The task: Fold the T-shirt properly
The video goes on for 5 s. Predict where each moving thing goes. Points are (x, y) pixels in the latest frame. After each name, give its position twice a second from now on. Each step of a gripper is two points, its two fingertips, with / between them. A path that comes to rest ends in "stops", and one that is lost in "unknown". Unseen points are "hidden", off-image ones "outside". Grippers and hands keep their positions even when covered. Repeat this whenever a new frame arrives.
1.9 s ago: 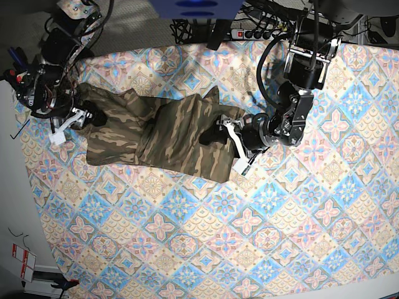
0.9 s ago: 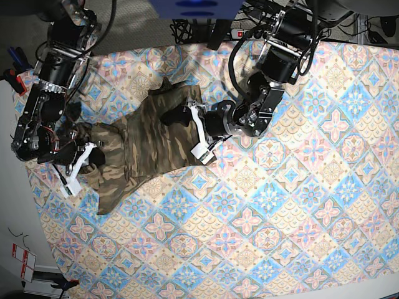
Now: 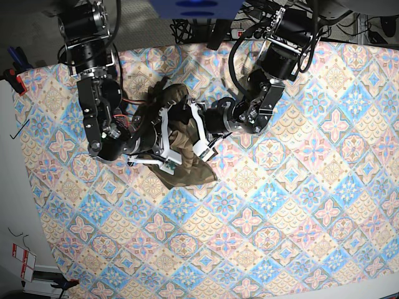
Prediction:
camouflage T-shirt: (175, 138) (178, 134) (180, 130) (180, 127) (179, 124) (178, 123) (178, 123) (177, 124) (176, 126) (176, 128) (182, 141)
robot's left gripper: (180, 124)/(164, 111) (205, 119)/(188, 103) (246, 128)/(226, 113) (249, 125)/(229, 111) (205, 128)/(189, 103) (180, 141)/(166, 123) (169, 141)/(155, 124) (164, 115)/(159, 106) (153, 67)/(153, 65) (159, 74)/(159, 72) (188, 85)/(187, 83)
robot's right gripper: (168, 126)/(167, 128) (173, 111)/(172, 113) (193, 106)/(181, 126) (207, 130)/(199, 147) (153, 132)/(149, 136) (147, 118)/(143, 122) (139, 124)/(135, 128) (96, 155)/(92, 158) (105, 160)/(103, 162) (114, 152)/(113, 153) (120, 142)/(118, 144)

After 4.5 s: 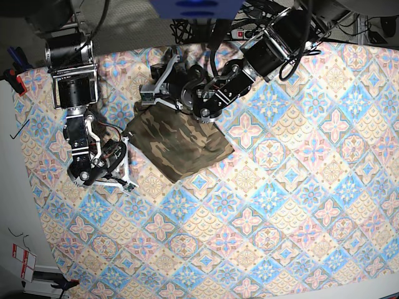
camouflage T-shirt: (176, 128) (182, 141) (189, 154) (193, 163) (193, 163) (191, 169) (186, 177) (173, 184) (165, 188) stops
robot's left gripper: (159, 74)/(159, 72) (188, 85)/(187, 83) (221, 114)/(220, 113) (235, 124)/(234, 123) (234, 121)/(233, 120) (235, 125)/(234, 124) (232, 151)/(231, 150) (212, 195)/(211, 194) (235, 173)/(233, 172) (272, 147)/(270, 146) (277, 94)/(275, 93)
robot's right gripper: (114, 152)/(113, 153) (120, 142)/(118, 144) (137, 131)/(136, 134) (105, 146)/(104, 148) (116, 164)/(114, 166) (137, 151)/(135, 153) (161, 139)/(160, 141) (181, 139)/(179, 141) (139, 148)/(138, 151) (83, 142)/(80, 143) (77, 85)/(74, 86)

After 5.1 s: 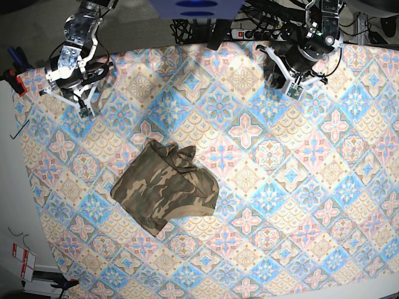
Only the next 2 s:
robot's left gripper: (278, 82)/(276, 81) (274, 41)/(272, 40) (270, 11)/(268, 10) (272, 9)/(270, 9) (269, 18)/(267, 18)
robot's right gripper: (79, 78)/(76, 79) (88, 50)/(85, 50) (105, 29)/(103, 30) (124, 21)/(121, 21) (155, 20)/(153, 20)

